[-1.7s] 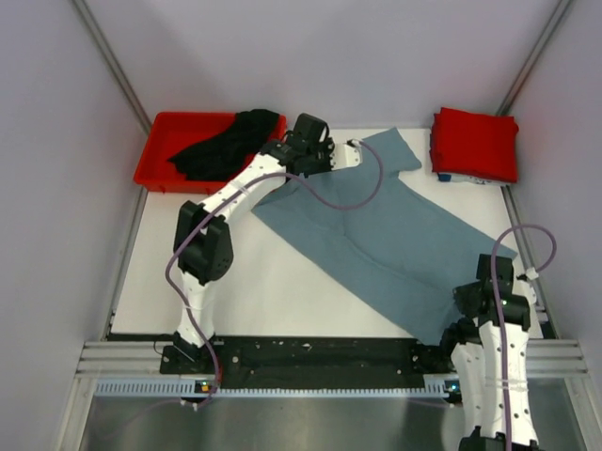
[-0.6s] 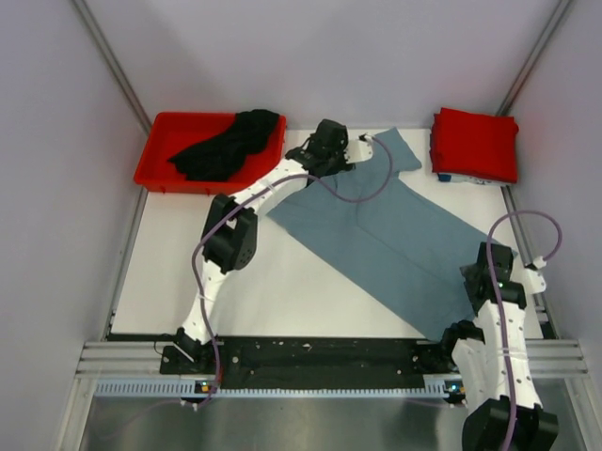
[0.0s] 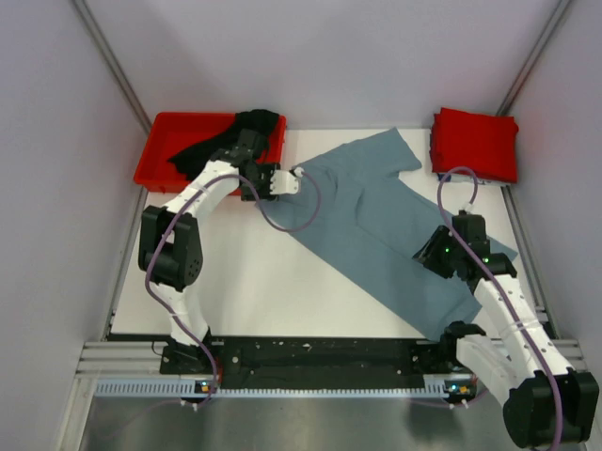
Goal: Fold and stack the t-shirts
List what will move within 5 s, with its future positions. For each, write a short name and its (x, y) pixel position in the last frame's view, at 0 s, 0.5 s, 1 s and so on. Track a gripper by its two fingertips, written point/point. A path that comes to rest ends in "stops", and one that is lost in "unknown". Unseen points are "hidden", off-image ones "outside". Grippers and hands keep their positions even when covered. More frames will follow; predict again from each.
robot's left gripper: (260, 181)/(259, 198) (268, 187)/(263, 202) (269, 196)/(264, 212) (284, 194)/(284, 200) (278, 187)/(278, 187) (288, 193)/(289, 200) (275, 205)/(272, 217) (277, 214)/(275, 221) (276, 218)/(276, 218) (276, 236)/(276, 236) (276, 284)/(271, 296)
robot's right gripper: (417, 257)/(426, 263) (424, 288)/(426, 290) (441, 278)/(442, 279) (447, 268)/(449, 270) (450, 268)/(451, 270) (454, 268)/(456, 270) (434, 248)/(453, 274) (429, 292)/(434, 314) (433, 310)/(434, 318) (464, 298)/(464, 299) (488, 290)/(489, 290)

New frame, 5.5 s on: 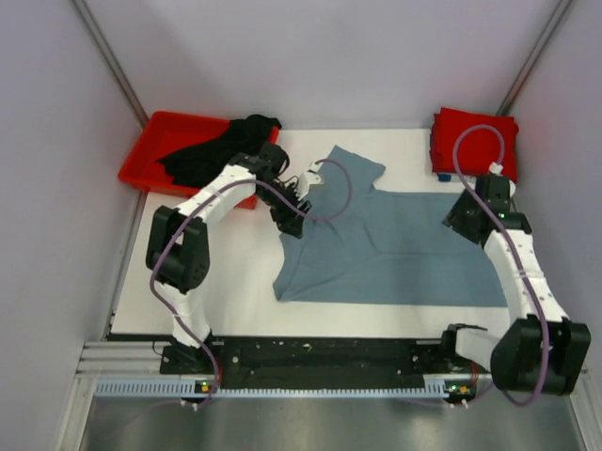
grey-blue t-shirt: (395, 241) (395, 241) (395, 241) (395, 241) (401, 252) stops
robot's left gripper: (298, 226)/(302, 237) (312, 204)/(322, 212) (309, 187)/(320, 196) (289, 178)/(301, 186) (275, 166)/(286, 177) (285, 213)/(287, 230) (294, 201)/(292, 221) (299, 203)/(296, 221) (300, 214)/(300, 214) (294, 208)/(294, 208) (288, 244)/(288, 244)
robot's right gripper: (447, 223)/(462, 232) (372, 199)/(385, 203) (376, 162)/(390, 169) (364, 169)/(364, 169) (317, 216)/(317, 216) (321, 224)/(322, 224) (329, 215)/(329, 215) (331, 206)/(331, 206) (331, 205)/(331, 205) (330, 213)/(330, 213) (394, 191)/(423, 198)

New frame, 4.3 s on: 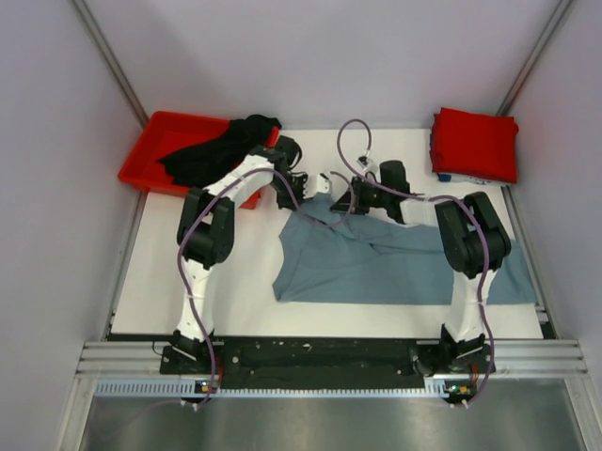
robot's left gripper: (296, 210)/(296, 210) (287, 238)/(287, 238) (288, 248)/(288, 248) (289, 248)/(289, 248) (288, 247)/(288, 247) (290, 235)/(290, 235) (287, 237)/(287, 237) (301, 159)/(301, 159) (308, 233)/(308, 233) (299, 273)/(299, 273) (299, 277)/(296, 289)
robot's right gripper: (331, 208)/(331, 208) (344, 222)/(357, 222) (459, 183)/(476, 191) (463, 204)/(478, 210) (471, 207)/(472, 207) (500, 207)/(501, 207) (507, 239)/(507, 239) (515, 183)/(515, 183) (509, 221)/(509, 221) (515, 241)/(515, 241) (506, 242)/(527, 264)

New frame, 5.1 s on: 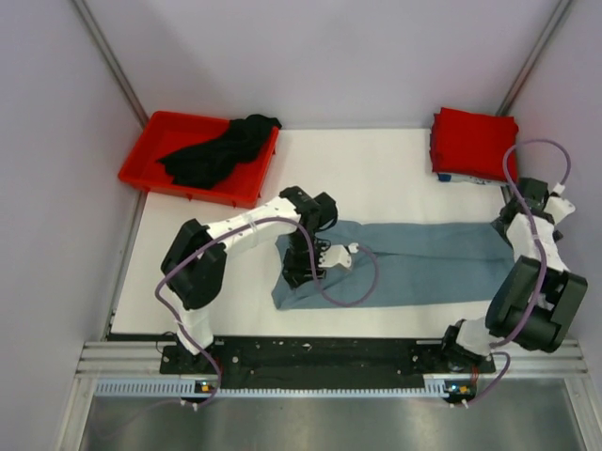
grey-blue t-shirt: (399, 264) (399, 263) (399, 263) (399, 263) (399, 263) (399, 263) (399, 263) (398, 265) (396, 268) (393, 269) (386, 263)
robot's left gripper: (297, 276)/(294, 289) (277, 255)/(280, 265) (260, 252)/(265, 262) (263, 255)/(267, 264) (296, 278)/(294, 292) (301, 287)/(298, 300) (299, 292)/(299, 292) (299, 277)/(299, 277) (293, 273)/(293, 273) (290, 268)/(290, 268) (290, 186)/(290, 186)
robot's right gripper: (506, 234)/(525, 255) (344, 222)/(357, 217) (326, 254)/(336, 247) (333, 253)/(333, 253) (338, 263)/(338, 263) (344, 257)/(344, 257) (345, 254)/(345, 254) (345, 253)/(345, 253) (348, 270)/(348, 270) (348, 263)/(348, 263) (348, 217)/(348, 217)

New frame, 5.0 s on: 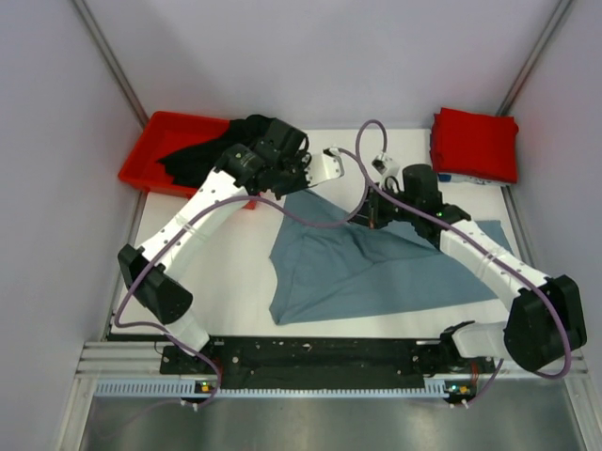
grey-blue t-shirt: (386, 263) (394, 270) (395, 276) (395, 276) (395, 276) (394, 274) (391, 260) (388, 246) (389, 245) (390, 238) (386, 235)
robot's left gripper: (291, 183)/(291, 183) (289, 241)/(289, 241) (283, 300)/(283, 300) (282, 305)/(279, 313) (286, 281)/(286, 290) (287, 255)/(290, 264) (292, 189)/(298, 200) (287, 200)/(292, 215) (265, 237)/(268, 254) (276, 216)/(276, 216) (287, 158)/(293, 170)
robot's right gripper: (348, 218)/(348, 218) (351, 245)/(352, 245) (352, 283)/(352, 283) (355, 298)/(358, 299) (376, 265)/(378, 266) (442, 246)/(444, 247) (462, 239)/(467, 245) (373, 167)/(391, 165) (317, 175)/(332, 173) (325, 172)/(326, 172) (359, 146)/(363, 153)

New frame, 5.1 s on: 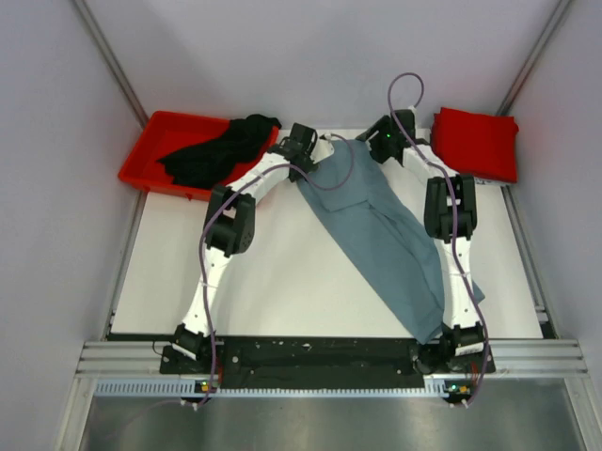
grey-blue t-shirt: (385, 235) (387, 235) (387, 235) (387, 235) (387, 235) (387, 235) (377, 238) (363, 232) (351, 225) stops
robot's left gripper: (285, 157)/(293, 174) (345, 205)/(343, 229) (380, 297)/(368, 317) (357, 291)/(357, 291) (331, 257)/(329, 267) (297, 187)/(300, 197) (299, 166)/(301, 174) (280, 152)/(286, 167) (311, 177)/(312, 194) (358, 290)/(347, 307) (363, 294)/(355, 307)
robot's right gripper: (356, 139)/(366, 153) (433, 139)/(462, 154) (448, 215)/(476, 234) (429, 222)/(451, 234) (399, 241)/(415, 243) (388, 294)/(406, 297) (384, 304)/(386, 305) (321, 280)/(329, 282) (359, 256)/(373, 262) (390, 281)/(406, 291) (386, 280)/(401, 290)

